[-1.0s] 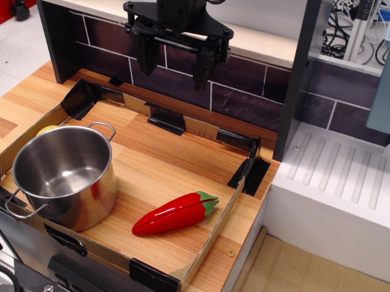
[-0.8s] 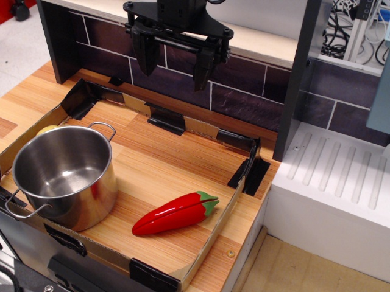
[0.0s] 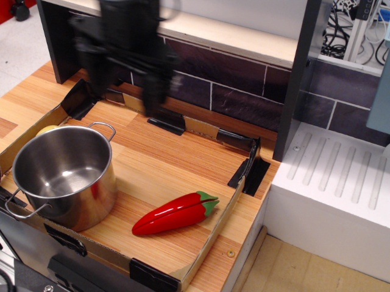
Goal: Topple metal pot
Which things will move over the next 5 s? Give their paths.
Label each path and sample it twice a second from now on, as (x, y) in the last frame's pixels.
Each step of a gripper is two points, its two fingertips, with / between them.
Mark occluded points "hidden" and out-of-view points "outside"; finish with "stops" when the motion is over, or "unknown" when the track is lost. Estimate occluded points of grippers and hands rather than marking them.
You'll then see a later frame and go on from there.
metal pot: (65, 176) (65, 176) (65, 176) (65, 176) (65, 176) (75, 170) (93, 158) (102, 140) (116, 135) (129, 133) (143, 129)
black robot gripper: (100, 93)/(151, 115) (42, 96)/(84, 117) (9, 120)/(44, 145) (14, 132)/(48, 155) (26, 142)/(53, 162) (37, 142)/(51, 152) (48, 134)/(55, 138) (70, 120)/(78, 126) (91, 117)/(99, 125) (103, 128)/(116, 139) (90, 127)/(121, 153)

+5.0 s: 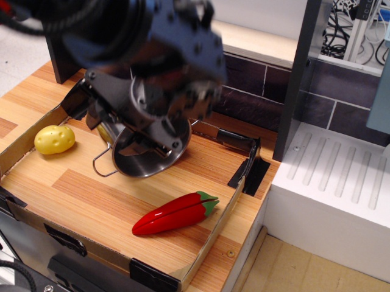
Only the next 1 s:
black robot gripper: (90, 127)/(121, 153) (79, 94)/(121, 115) (68, 61)/(121, 78)

